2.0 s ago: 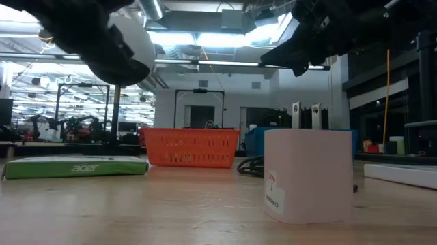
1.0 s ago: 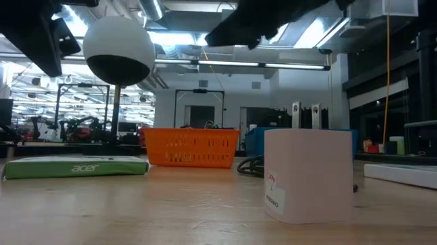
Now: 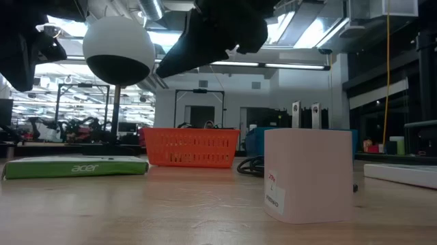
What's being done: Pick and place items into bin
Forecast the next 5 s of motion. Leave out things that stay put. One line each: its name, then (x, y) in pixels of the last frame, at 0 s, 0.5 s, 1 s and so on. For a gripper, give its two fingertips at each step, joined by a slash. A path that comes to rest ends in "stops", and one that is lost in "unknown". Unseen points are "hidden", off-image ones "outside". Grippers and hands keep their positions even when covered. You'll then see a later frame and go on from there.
green Acer box: (76, 167) (76, 167) (76, 167) (76, 167) (76, 167) (76, 164) (78, 164) (79, 164) (81, 159) (78, 151) (84, 131)
robot's left gripper: (25, 90)/(24, 90) (27, 104)/(27, 104) (31, 121)/(31, 120) (29, 142)/(29, 142) (30, 155)/(30, 155) (28, 161)/(28, 161) (29, 161)/(29, 161) (27, 162)/(27, 162) (23, 163)/(23, 163) (22, 160)/(22, 160) (18, 107)/(18, 107)
robot's right gripper: (160, 75)/(162, 70) (157, 84)/(161, 80) (153, 113)/(158, 106) (151, 113)/(157, 106) (151, 112)/(157, 105) (152, 113)/(157, 105) (144, 151)/(151, 133) (132, 176)/(138, 150) (126, 168)/(131, 143) (127, 157)/(129, 151) (131, 146)/(132, 146)

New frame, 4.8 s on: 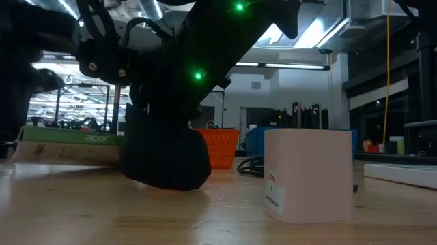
green Acer box: (79, 147) (98, 103) (144, 44) (192, 16) (239, 16) (268, 37) (282, 70) (285, 92) (285, 110) (284, 119) (283, 125)
robot's left gripper: (15, 135)/(15, 135) (39, 60)/(39, 60) (56, 21)/(56, 21) (86, 12)/(86, 12) outside (158, 10)/(158, 10) (168, 19)/(168, 19) (170, 22)/(170, 22) stops
robot's right gripper: (127, 155)/(127, 154) (141, 99)/(141, 99) (192, 37)/(192, 37) (226, 27)/(226, 27) (269, 22)/(269, 22) (297, 45)/(297, 45) (304, 79)/(304, 79) (308, 95)/(308, 95) (304, 109)/(304, 109) (296, 122)/(296, 122) (296, 129)/(296, 129)

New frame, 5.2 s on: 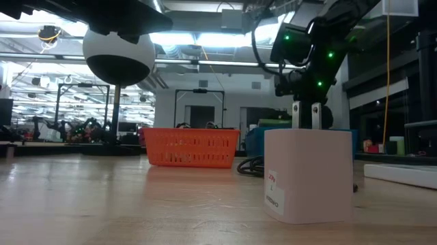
robot's left gripper: (172, 25)/(172, 25) (172, 25)/(172, 25) (172, 25)/(172, 25) (169, 27)/(169, 27) (143, 10)/(142, 10) (76, 27)/(76, 27) outside outside outside outside outside
robot's right gripper: (296, 130)/(296, 129) (297, 135)/(297, 131) (288, 123)/(288, 120) (270, 81)/(271, 79) (286, 63)/(286, 63) (275, 51)/(275, 51) (287, 58)/(287, 59) (298, 51)/(298, 52) stops

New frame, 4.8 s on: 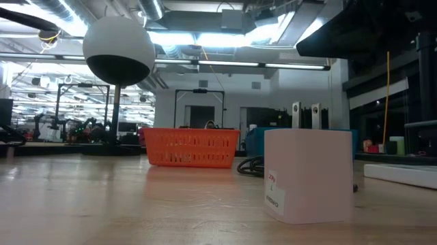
coiled pink cable: hidden hidden hidden (51, 60) (108, 75) (152, 81) (170, 87) (188, 93) (200, 104) (203, 120) (203, 125)
robot's left gripper: outside outside outside (80, 32)/(79, 31) (124, 63)/(123, 62) (162, 75)/(162, 75) (173, 77)/(173, 77) (192, 80)/(192, 80) (208, 103)/(208, 104) (201, 126)/(201, 126) (202, 126)/(203, 127)
robot's right gripper: (299, 54)/(299, 55) (299, 57)/(299, 57) (300, 58)/(300, 58) (301, 61)/(301, 62) (300, 84)/(300, 84) (289, 84)/(289, 84) (273, 85)/(273, 85) (260, 98)/(260, 98) (268, 90)/(268, 90) stops

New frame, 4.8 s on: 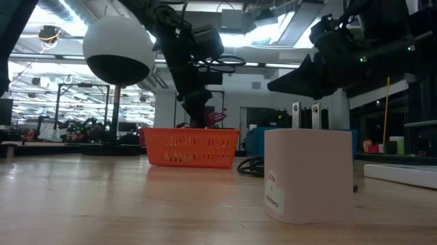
robot's left gripper: (202, 126)/(203, 127) (203, 127)/(204, 127) (217, 106)/(217, 106) (247, 59)/(247, 59) (236, 7)/(236, 7) outside outside outside outside outside outside
robot's right gripper: (268, 89)/(268, 89) (268, 89)/(268, 89) (268, 89)/(268, 89) (283, 81)/(283, 81) (307, 54)/(307, 54) (308, 45)/(308, 46) (348, 66)/(347, 66) (357, 66)/(356, 67) (328, 56)/(322, 68) (306, 101)/(302, 112) (295, 182)/(295, 181)

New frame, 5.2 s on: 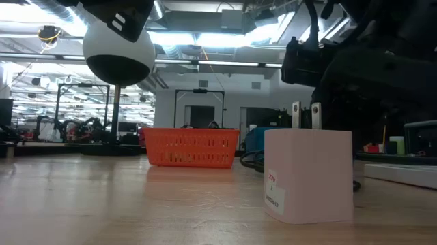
coiled black cable: (297, 167) (309, 151) (309, 109) (288, 45) (291, 23) (308, 17) (290, 15) (262, 16) (255, 18) (253, 20) (247, 28)
robot's left gripper: outside outside (186, 14)/(185, 12) (202, 30)/(204, 19) (214, 12)/outside (238, 12)/outside (243, 13)/outside (250, 11)/outside (252, 15)/(252, 1) (254, 10)/(253, 1) (252, 16)/(252, 15)
robot's right gripper: (297, 198)/(297, 193) (301, 197)/(301, 195) (315, 112)/(315, 112) (283, 39)/(282, 39) (276, 22)/(276, 23) outside (283, 10)/(282, 11) (261, 22)/(260, 23) (255, 31)/(255, 31) (254, 33)/(254, 34) (254, 37)/(253, 39)

